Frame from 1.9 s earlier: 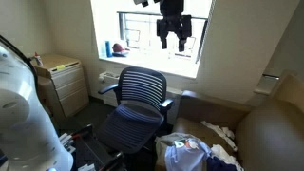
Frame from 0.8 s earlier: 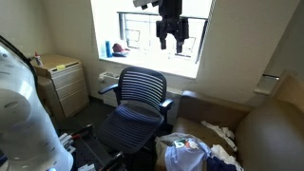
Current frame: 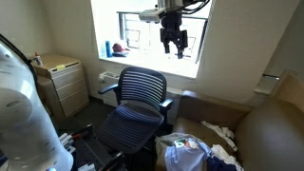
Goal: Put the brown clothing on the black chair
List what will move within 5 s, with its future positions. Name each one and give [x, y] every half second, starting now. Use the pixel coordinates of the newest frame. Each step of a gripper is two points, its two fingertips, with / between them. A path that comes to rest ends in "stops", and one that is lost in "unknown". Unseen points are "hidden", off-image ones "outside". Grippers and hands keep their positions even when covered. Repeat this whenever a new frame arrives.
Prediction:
gripper: [181, 58]/[169, 53] [175, 77]/[165, 71] [176, 78]/[167, 71] [172, 89]/[166, 81] [172, 91]/[166, 83] [169, 101]/[166, 92] [168, 102]/[166, 93] [162, 106]/[161, 98] [154, 121]/[153, 113] [152, 125]/[152, 116] [154, 134]/[154, 125]

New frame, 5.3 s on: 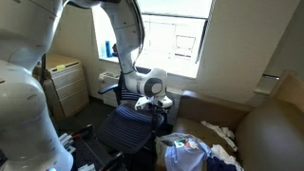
gripper: [154, 135]/[154, 126] [160, 143]/[161, 133] [159, 144]/[161, 134] [158, 151]/[161, 142] [159, 153]/[162, 143] [158, 156]/[162, 146] [161, 153]/[165, 142] [161, 154]/[165, 144] [160, 160]/[163, 151] [162, 157]/[163, 153] [169, 145]/[169, 145]

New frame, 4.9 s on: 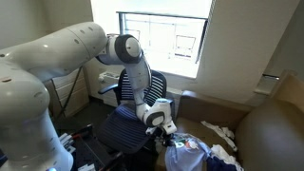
brown clothing: [177, 146] [181, 137] [185, 128] [189, 119] [189, 107] [172, 100] [162, 104] [147, 97] [123, 79] [132, 82] [130, 77]
gripper: [168, 148]/[168, 148] [177, 130]/[177, 130] [190, 113]/[190, 113] [195, 90]/[195, 90] [195, 67]/[195, 67] [174, 57]/[174, 57] [167, 63]/[167, 63] [146, 64]/[146, 64] [129, 40]/[129, 40] [127, 46]/[127, 46] [130, 44]/[130, 44]

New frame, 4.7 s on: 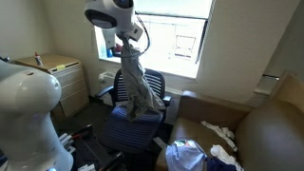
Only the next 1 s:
brown clothing: [139, 86] [126, 73] [131, 77]
gripper: [125, 46]/[125, 46] [134, 42]/[134, 41] [131, 38]/[131, 37]

